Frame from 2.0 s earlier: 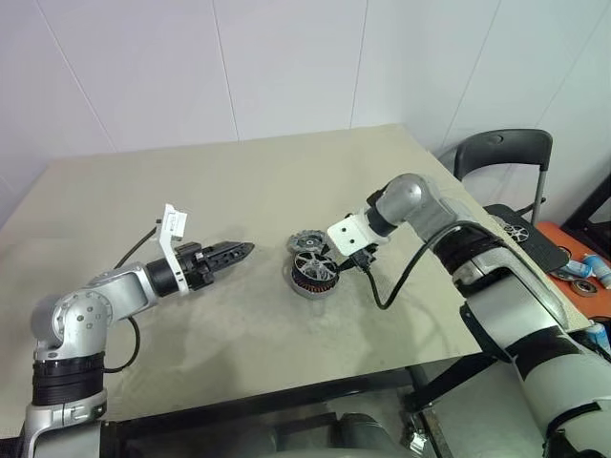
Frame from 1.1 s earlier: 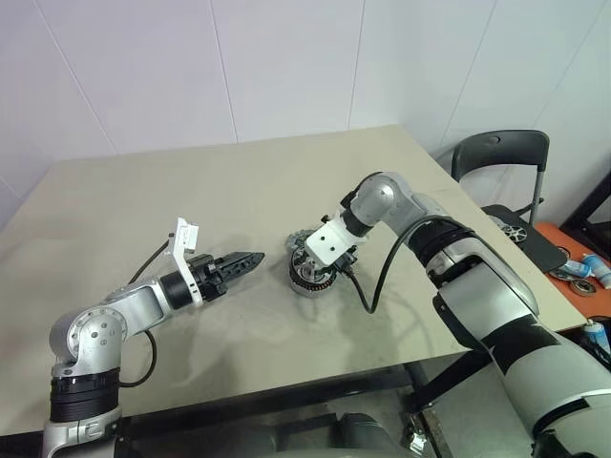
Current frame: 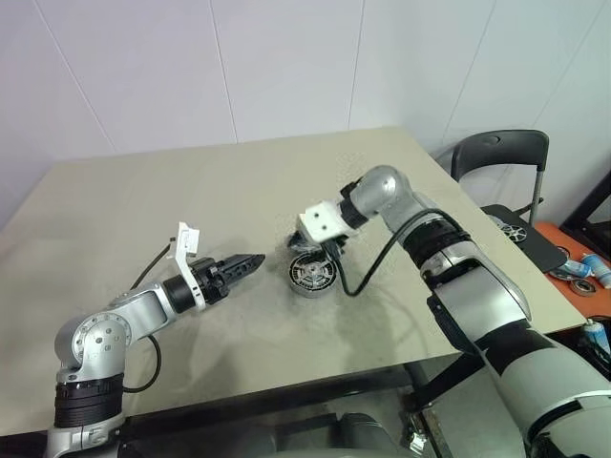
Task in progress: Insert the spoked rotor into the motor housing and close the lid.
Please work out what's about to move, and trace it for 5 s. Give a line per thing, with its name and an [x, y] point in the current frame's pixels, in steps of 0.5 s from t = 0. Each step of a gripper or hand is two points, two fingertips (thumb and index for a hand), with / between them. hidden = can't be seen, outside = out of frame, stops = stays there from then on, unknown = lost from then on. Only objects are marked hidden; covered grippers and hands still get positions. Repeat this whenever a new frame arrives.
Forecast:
round gray lid: [308, 241] [314, 241] [311, 242] [309, 243] [309, 243] [310, 243] [310, 243] [311, 242] [314, 242] [329, 250] [344, 260]
left gripper: [265, 257]/[264, 254] [264, 248]/[262, 245] [265, 244]/[264, 241] [266, 247]/[264, 244] [268, 246]/[266, 243] [259, 242]/[257, 239] [244, 234]/[242, 232] [235, 228]/[233, 226] [240, 229]/[238, 227] stops
right gripper: [291, 248]/[287, 244] [299, 237]/[299, 233] [307, 242]/[307, 239] [305, 265]/[305, 261] [305, 268]/[305, 265] [326, 250]/[326, 247] [360, 230]/[361, 227] [372, 235]/[373, 229] [357, 258]/[357, 242] [350, 272]/[350, 250] [356, 274]/[353, 251]
human hand: outside outside outside outside outside outside outside outside outside [338, 273]/[285, 260] [337, 288]/[283, 260]

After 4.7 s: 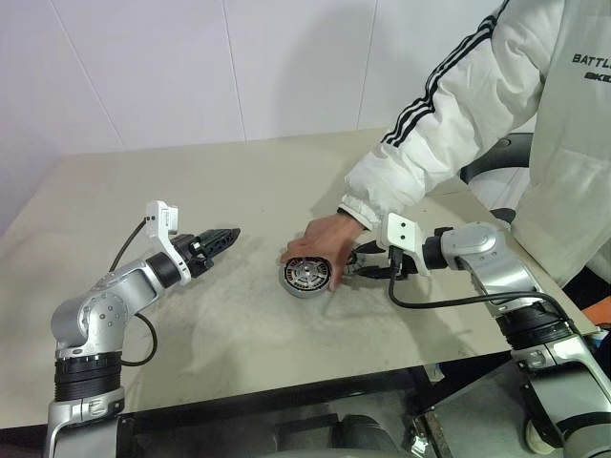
spoked rotor: [307, 272] [309, 272] [322, 281] [323, 281] [324, 281] [325, 281] [323, 280] [320, 279] [319, 276] [314, 274] [324, 270]
round metal motor housing: [305, 276] [308, 275] [320, 283] [321, 283] [322, 283] [323, 283] [321, 283] [318, 282] [317, 279] [312, 280] [322, 276]
round gray lid: [343, 260] [346, 260] hidden hidden [291, 259] [291, 259] [290, 258] [287, 258] [293, 251] [302, 251] [318, 248]
left gripper: [241, 230]/[239, 228] [244, 226]/[243, 224] [244, 227]/[243, 225] [245, 228]/[243, 226] [245, 228]/[243, 226] [250, 232]/[248, 229] [247, 233]/[245, 230] [246, 233]/[244, 230] [247, 233]/[245, 231] [254, 235]/[252, 232] [260, 236]/[258, 234]
right gripper: [353, 272]/[352, 250] [357, 275]/[354, 252] [353, 277]/[354, 255] [354, 280]/[352, 258] [354, 284]/[351, 262] [355, 290]/[344, 269] [348, 296]/[335, 278] [344, 294]/[334, 280] [340, 291]/[336, 281] [330, 293]/[326, 286] [338, 290]/[334, 283]
human hand: [332, 289]/[282, 260] [340, 287]/[284, 260] [343, 266]/[297, 297] outside outside outside outside outside outside outside outside

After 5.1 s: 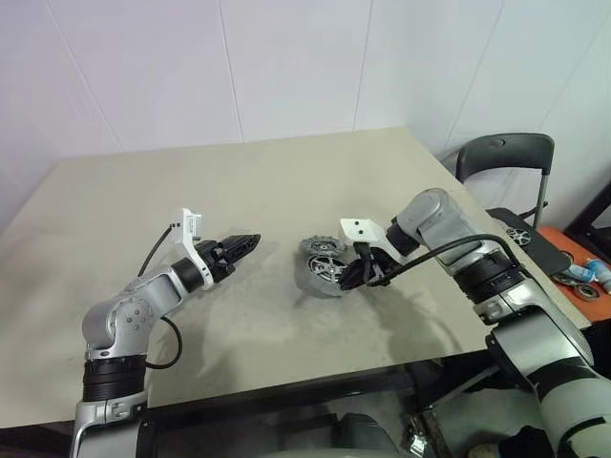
spoked rotor: [327, 269] [315, 281] [310, 280] [310, 280] [310, 281] [309, 281] [311, 274] [312, 276] [309, 285] [304, 281] [305, 281]
round metal motor housing: [325, 275] [314, 286] [310, 284] [309, 283] [309, 283] [309, 283] [310, 277] [310, 280] [308, 289] [303, 283] [305, 284]
round gray lid: [322, 246] [326, 253] [327, 251] [328, 252] [328, 253] [327, 253] [346, 252] [348, 267] [358, 289] [351, 283] [356, 283]
right gripper: [341, 289]/[337, 281] [321, 300]/[319, 291] [311, 299]/[311, 283] [319, 300]/[315, 282] [336, 304]/[330, 285] [336, 298]/[330, 284] [333, 293]/[327, 282] [327, 296]/[323, 286] [320, 307]/[317, 299] [316, 302]/[310, 287] [316, 283]/[310, 263]

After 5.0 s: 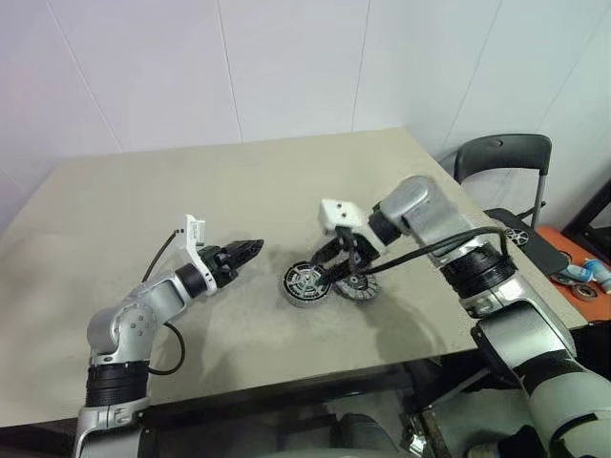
round gray lid: [356, 283] [356, 282] [356, 281] [356, 280] [354, 268] [349, 273] [353, 274] [355, 273] [347, 272] [341, 261] [331, 264]
right gripper: [316, 283]/[310, 263] [335, 293]/[332, 280] [354, 302]/[354, 296] [353, 295]/[355, 292] [354, 295]/[355, 292] [352, 276]/[353, 272] [371, 295]/[370, 291] [367, 288]/[367, 281] [362, 282]/[363, 275] [357, 271]/[357, 265] [343, 270]/[343, 265]

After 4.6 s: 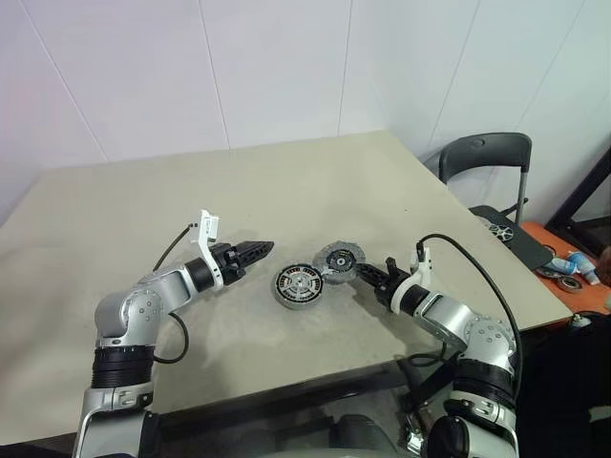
spoked rotor: [299, 283] [308, 283] [318, 283] [319, 288] [320, 290] [320, 290] hidden hidden hidden hidden hidden
round metal motor housing: [298, 286] [307, 287] [317, 288] [318, 291] [319, 293] [316, 292] [286, 283] [268, 281] [250, 279] [238, 278] [232, 278]
round gray lid: [339, 261] [329, 264] [320, 267] [314, 283] [308, 281] [308, 281] [286, 278] [268, 275] [250, 273] [237, 272] [232, 272]
left gripper: [274, 243]/[272, 241] [271, 245]/[269, 242] [268, 246]/[266, 243] [268, 246]/[266, 244] [267, 243]/[265, 241] [267, 243]/[265, 241] [269, 242]/[267, 240] [249, 233]/[247, 231] [229, 224]/[227, 221] [216, 225]/[214, 223] [209, 240]/[207, 238]
right gripper: [355, 270]/[355, 265] [340, 270]/[340, 265] [326, 270]/[325, 265] [338, 304]/[337, 291] [369, 294]/[371, 284] [376, 284]/[377, 281] [371, 285]/[373, 282] [342, 281]/[345, 274] [313, 276]/[316, 265] [282, 284]/[281, 269] [258, 297]/[249, 275]
human hand: outside outside outside outside [475, 210]/[462, 217] [336, 292]/[281, 274] [309, 295]/[262, 281] outside outside outside outside

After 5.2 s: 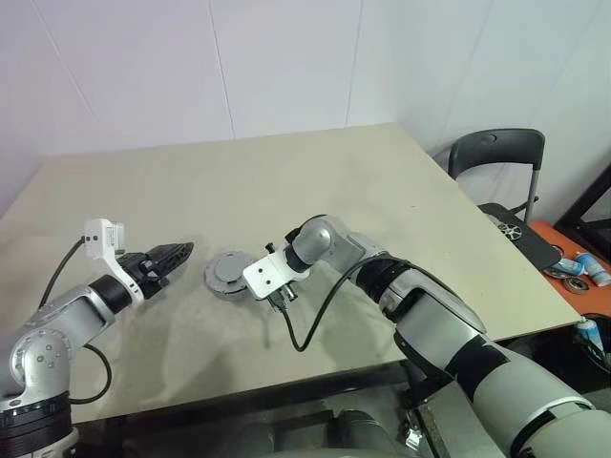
spoked rotor: hidden hidden hidden hidden [295, 276] [298, 281] [299, 284] [304, 284] stops
round metal motor housing: [231, 278] [226, 279] [224, 278] [223, 276] [270, 278] [297, 285] [298, 287] [303, 287] stops
round gray lid: [231, 272] [225, 273] [223, 271] [222, 269] [269, 268] [296, 273] stops
left gripper: [194, 244]/[192, 242] [191, 251]/[189, 250] [196, 254]/[194, 252] [205, 254]/[203, 251] [216, 249]/[214, 246] [231, 243]/[229, 241] [236, 245]/[234, 243] stops
right gripper: [255, 296]/[245, 277] [248, 294]/[240, 279] [244, 294]/[236, 280] [241, 294]/[234, 281] [287, 292]/[280, 278] [313, 298]/[306, 282] [318, 303]/[310, 286] [306, 283]/[304, 263] [293, 267]/[306, 240] [290, 273]/[303, 246] [286, 279]/[300, 252]

